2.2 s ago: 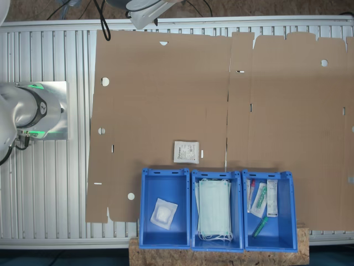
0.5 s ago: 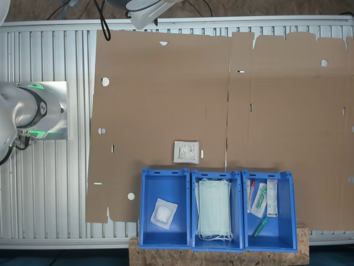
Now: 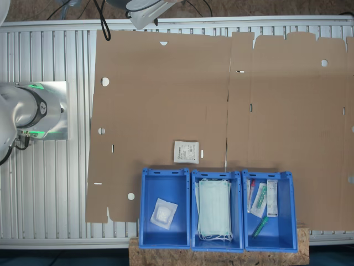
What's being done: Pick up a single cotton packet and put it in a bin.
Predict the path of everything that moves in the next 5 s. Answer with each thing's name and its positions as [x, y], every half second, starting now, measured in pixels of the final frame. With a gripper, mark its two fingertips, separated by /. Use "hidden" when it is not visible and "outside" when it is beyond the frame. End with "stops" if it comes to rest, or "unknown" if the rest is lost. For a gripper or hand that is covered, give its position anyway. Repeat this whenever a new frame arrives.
gripper: [181, 4]/[156, 23] [181, 4]/[156, 23] [181, 4]/[156, 23] [182, 4]/[156, 23] [190, 21]/[163, 38] [207, 65]/[179, 78] [214, 96]/[186, 106] [211, 110]/[184, 119] [208, 121]/[181, 129] [209, 129]/[183, 136] [201, 132]/[176, 138]

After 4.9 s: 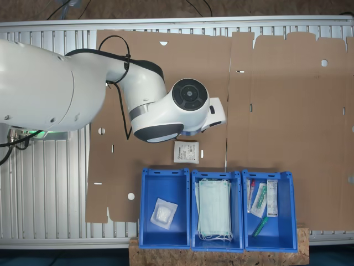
gripper: [202, 131]/[177, 137] [199, 138]/[175, 144] [198, 145]/[174, 149] [199, 152]/[176, 156] [200, 155]/[177, 158] [200, 157]/[177, 160] stops

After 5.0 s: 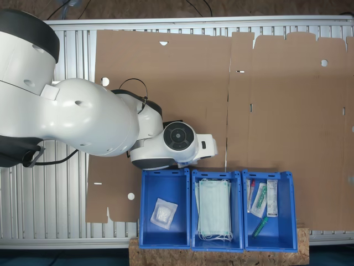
white printed cotton packet: [186, 153] [186, 154] [187, 149] [187, 145] [190, 141] [195, 137] [191, 151] hidden hidden hidden hidden
gripper: [198, 157]/[178, 160] [192, 158]/[185, 159] [190, 158]/[187, 159] [191, 150]/[187, 150] [196, 142]/[192, 143] [200, 139]/[196, 139] [195, 152]/[191, 152] [180, 183]/[176, 183] [175, 203]/[171, 203] [173, 208]/[169, 207] [172, 208]/[168, 208]

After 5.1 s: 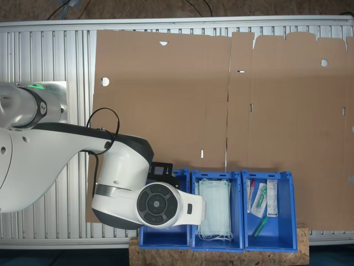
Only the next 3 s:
gripper: [172, 208]/[168, 208] [171, 209]/[167, 209] [178, 210]/[159, 209] [183, 209]/[155, 210] stops

